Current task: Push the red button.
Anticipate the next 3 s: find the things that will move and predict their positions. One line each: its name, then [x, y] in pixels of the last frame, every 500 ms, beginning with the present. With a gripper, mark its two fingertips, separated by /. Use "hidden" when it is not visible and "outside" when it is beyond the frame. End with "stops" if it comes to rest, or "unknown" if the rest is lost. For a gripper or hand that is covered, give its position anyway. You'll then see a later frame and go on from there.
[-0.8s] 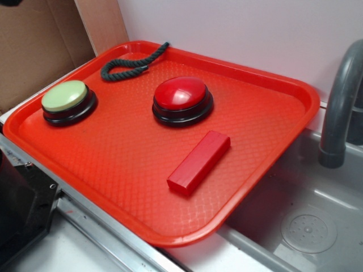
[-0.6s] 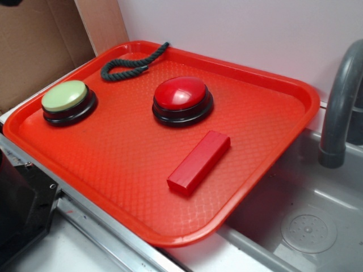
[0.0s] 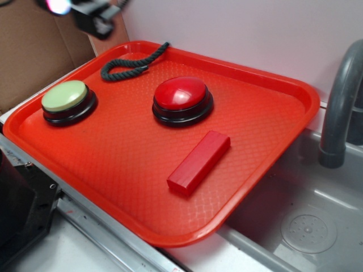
robot's right gripper: [69, 22]/[103, 41] [157, 76]/[185, 96] [164, 88]/[192, 105] [141, 58]/[171, 72] [127, 56]/[156, 68] [117, 47]/[146, 61] [108, 39]/[139, 50]

